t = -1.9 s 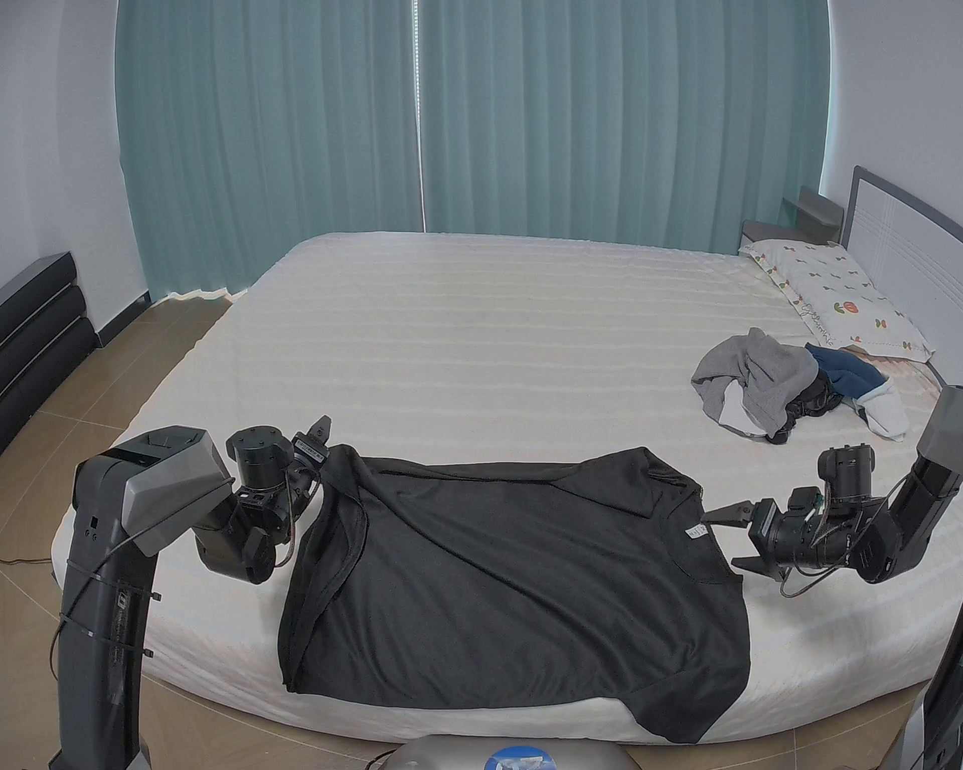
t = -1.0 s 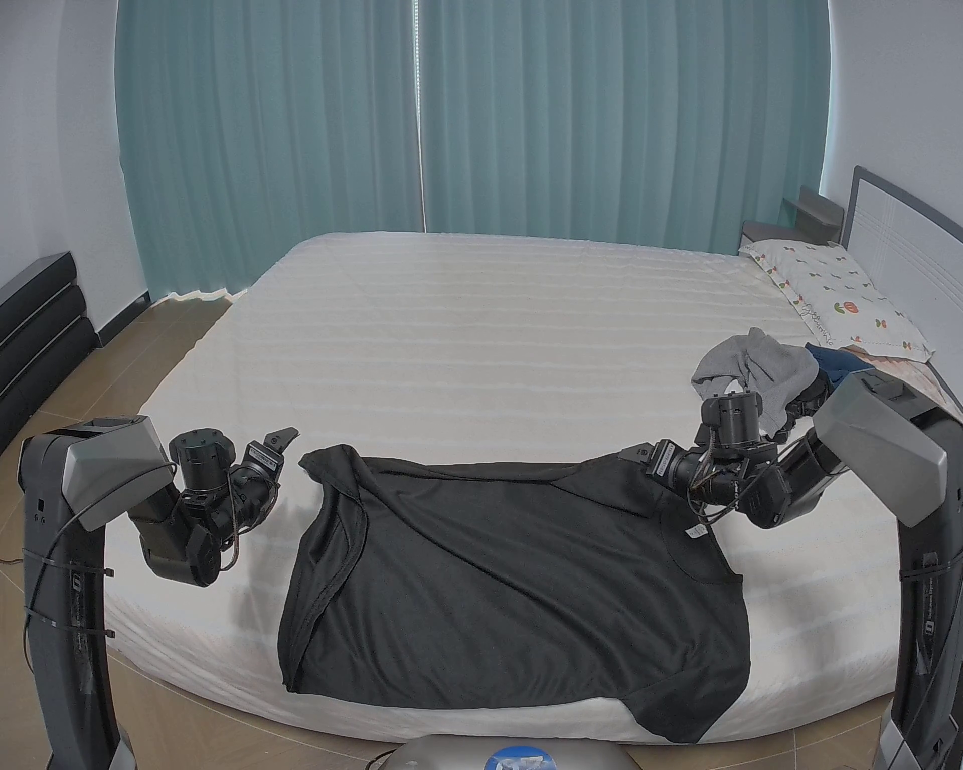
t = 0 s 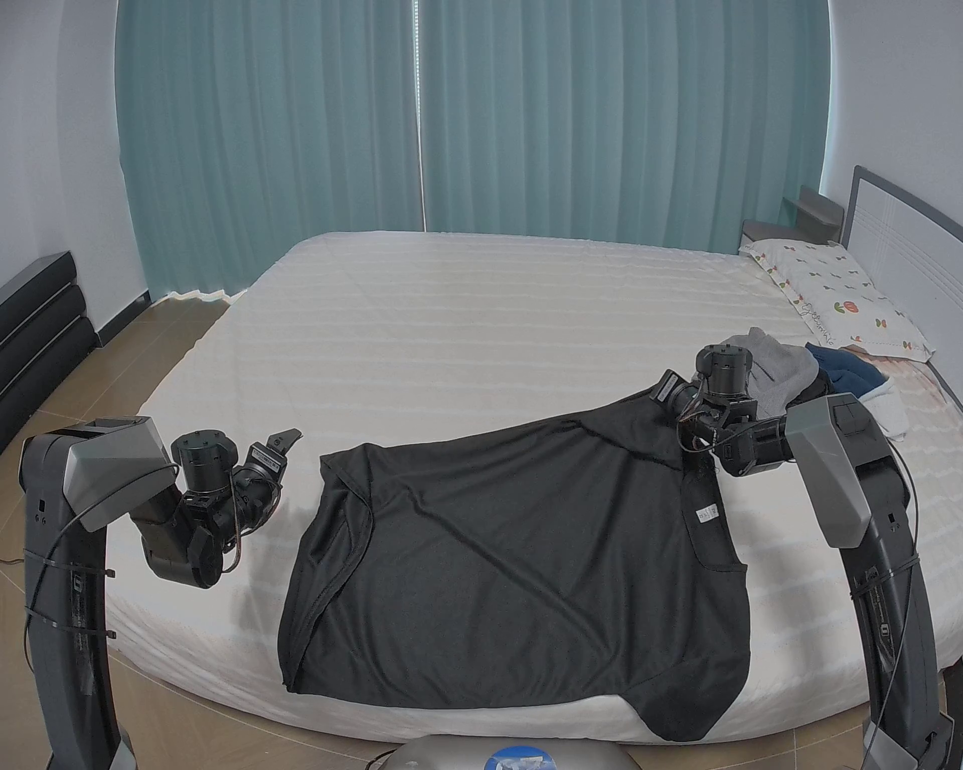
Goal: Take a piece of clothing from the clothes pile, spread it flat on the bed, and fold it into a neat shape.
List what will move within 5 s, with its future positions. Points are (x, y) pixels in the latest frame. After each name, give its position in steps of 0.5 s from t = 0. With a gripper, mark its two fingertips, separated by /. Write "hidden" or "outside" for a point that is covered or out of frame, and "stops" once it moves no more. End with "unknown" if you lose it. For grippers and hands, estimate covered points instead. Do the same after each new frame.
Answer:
robot's left gripper: (279, 486)/(298, 436) (280, 485)/(299, 435) (280, 486)/(299, 436) (281, 486)/(301, 437) (302, 457)/(329, 407) (334, 458)/(363, 411) (335, 488)/(367, 442) (346, 481)/(380, 436) (346, 490)/(382, 447) (358, 473)/(375, 454) (340, 408)/(342, 405)
robot's right gripper: (665, 382)/(667, 384) (673, 404)/(679, 409) (671, 409)/(707, 440) (707, 459)/(737, 503) (751, 482)/(767, 535) (757, 489)/(768, 541) (750, 505)/(761, 554) (746, 512)/(760, 561) stops

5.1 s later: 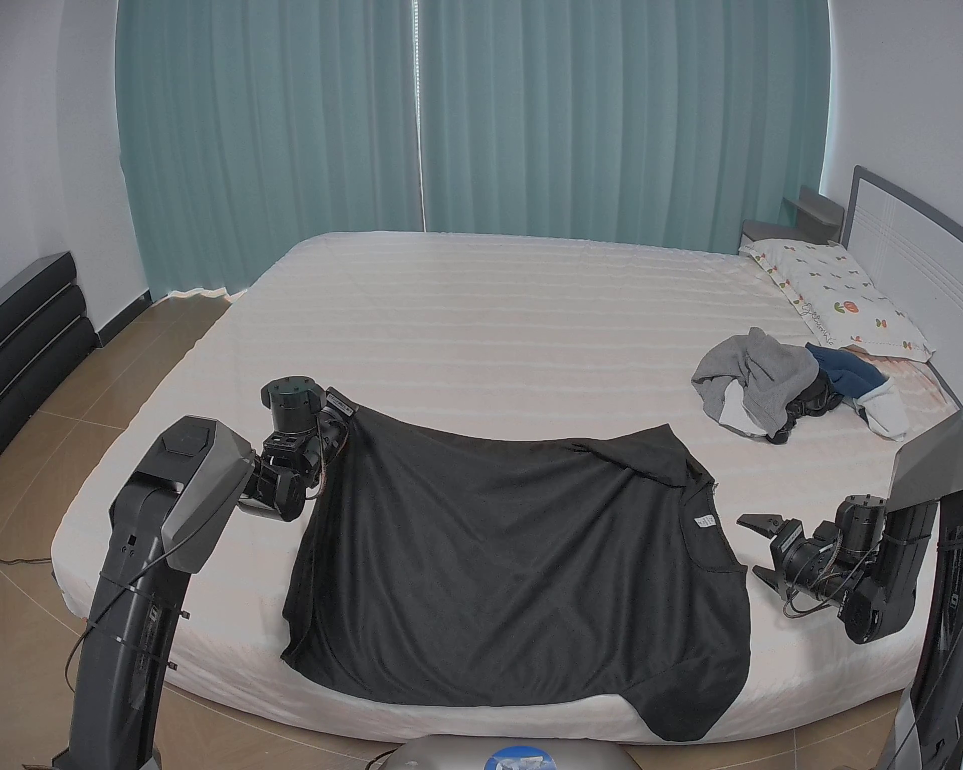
robot's left gripper: (337, 405)/(339, 403) (332, 419)/(337, 411) (309, 452)/(339, 409) (290, 465)/(320, 420) (266, 538)/(296, 491) (270, 608)/(312, 573) (282, 634)/(331, 606) (298, 640)/(301, 639) (269, 654)/(272, 653) stops
robot's right gripper: (744, 514)/(758, 562) (742, 516)/(756, 564) (742, 516)/(756, 564) (742, 516)/(756, 564) (742, 517)/(756, 564) (742, 518)/(756, 565) (741, 518)/(756, 565) (741, 518)/(756, 565) (746, 535)/(767, 577) (734, 579)/(766, 608) (739, 625)/(745, 628)

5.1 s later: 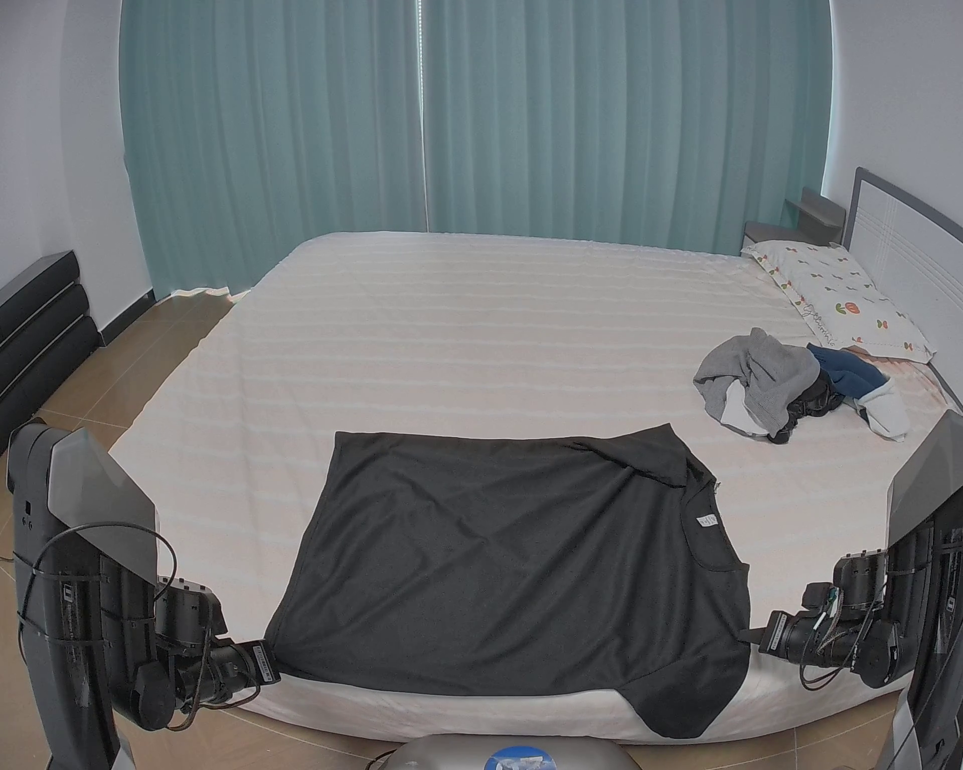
black T-shirt: (522, 568) (528, 568) (534, 573) (534, 573) (534, 573) (536, 574) (545, 581) (555, 588) stops
robot's left gripper: (267, 658)/(270, 657) (267, 660)/(270, 660) (269, 682)/(272, 682) (260, 684)/(291, 682) (251, 654)/(311, 646) (247, 639)/(301, 619) (262, 638)/(311, 613) (271, 636)/(318, 607) stops
robot's right gripper: (743, 630)/(745, 630) (762, 634)/(764, 635) (774, 647)/(776, 647) (768, 639)/(775, 639) (760, 596)/(803, 605) (768, 564)/(807, 583) (738, 507)/(769, 539) (691, 467)/(726, 505) (660, 473)/(699, 510) (666, 484)/(709, 517) (673, 480)/(696, 498)

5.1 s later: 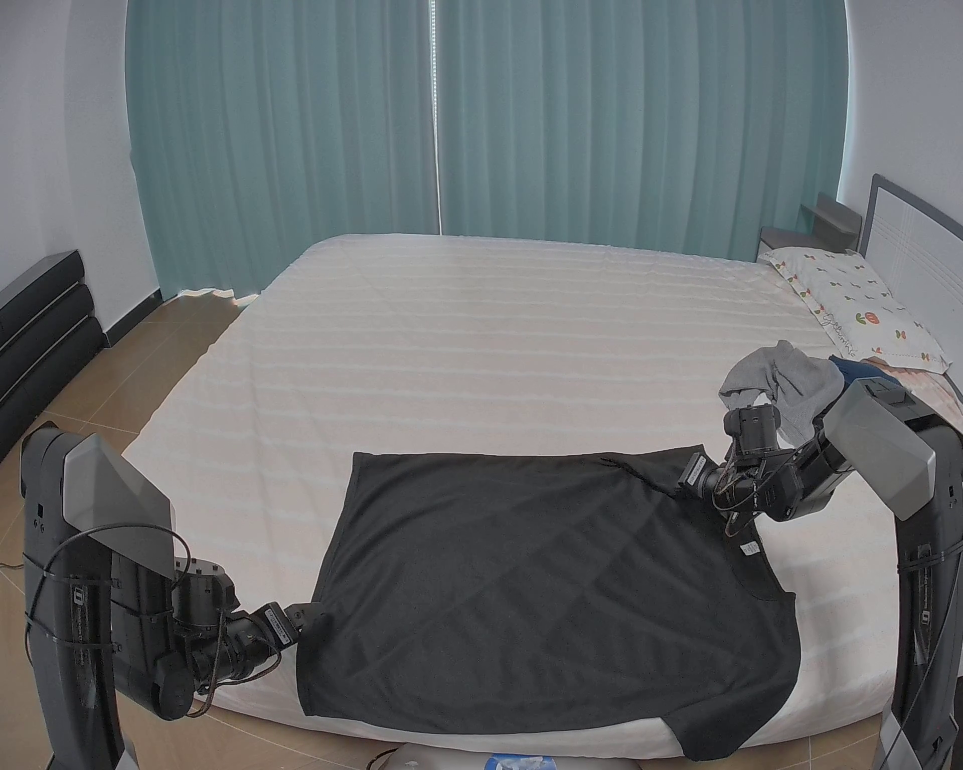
robot's right gripper: (681, 480)/(690, 487) (685, 401)/(688, 404) (671, 390)/(676, 396) (665, 394)/(699, 431) (685, 413)/(724, 445) (674, 411)/(709, 450) (681, 435)/(714, 473) (708, 421)/(737, 460) (693, 408)/(724, 447) (624, 405)/(664, 442) (622, 416)/(660, 452)

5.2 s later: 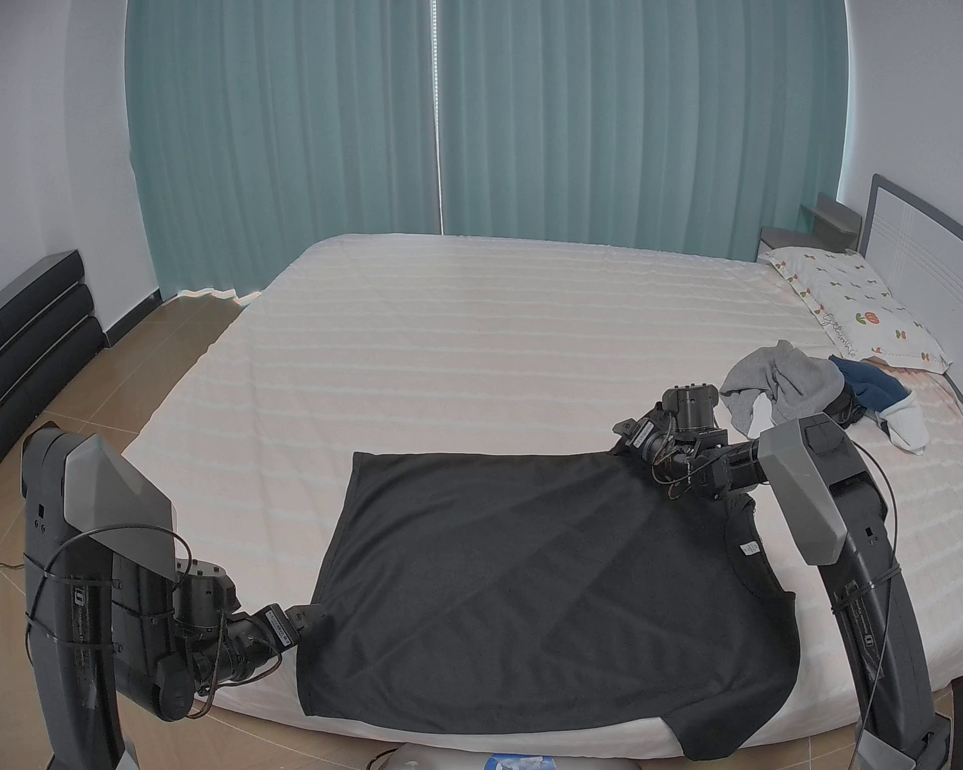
robot's left gripper: (274, 639)/(322, 611) (274, 639)/(321, 611) (274, 639)/(321, 610) (276, 609)/(317, 573) (296, 510)/(336, 469) (337, 438)/(377, 398) (348, 462)/(387, 425) (345, 472)/(385, 435) (362, 455)/(364, 453) (359, 456)/(361, 454) (353, 431)/(356, 428)
robot's right gripper: (620, 424)/(658, 458) (608, 385)/(643, 419) (619, 361)/(654, 396) (663, 393)/(698, 430) (694, 391)/(727, 430) (696, 400)/(731, 436) (697, 413)/(731, 447) (698, 410)/(732, 444) (695, 418)/(731, 447) (697, 431)/(717, 447) (720, 408)/(722, 410)

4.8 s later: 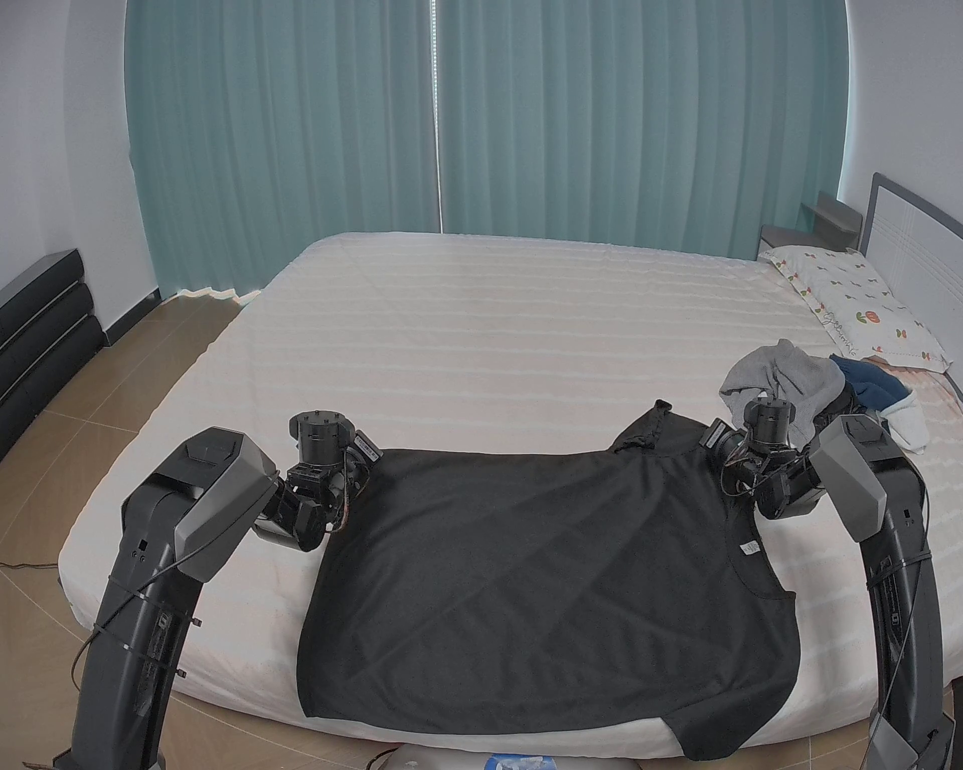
black T-shirt: (560, 588) (557, 574) (555, 560) (554, 561) (556, 565) (557, 567) (557, 567) (557, 567) (557, 563) (548, 543) (527, 534)
robot's left gripper: (359, 450)/(362, 448) (345, 420)/(347, 417) (341, 405)/(343, 403) (348, 408)/(350, 406) (346, 416)/(354, 407) (333, 431)/(368, 393) (325, 447)/(360, 408) (310, 466)/(350, 425) (302, 574)/(342, 525) (308, 614)/(346, 563) (314, 606)/(348, 551)
robot's right gripper: (712, 427)/(714, 429) (726, 399)/(728, 401) (730, 379)/(732, 381) (722, 402)/(724, 404) (718, 411)/(721, 412) (706, 411)/(728, 429) (709, 418)/(745, 446) (729, 450)/(766, 481) (738, 537)/(773, 569) (744, 571)/(773, 606) (744, 571)/(771, 605)

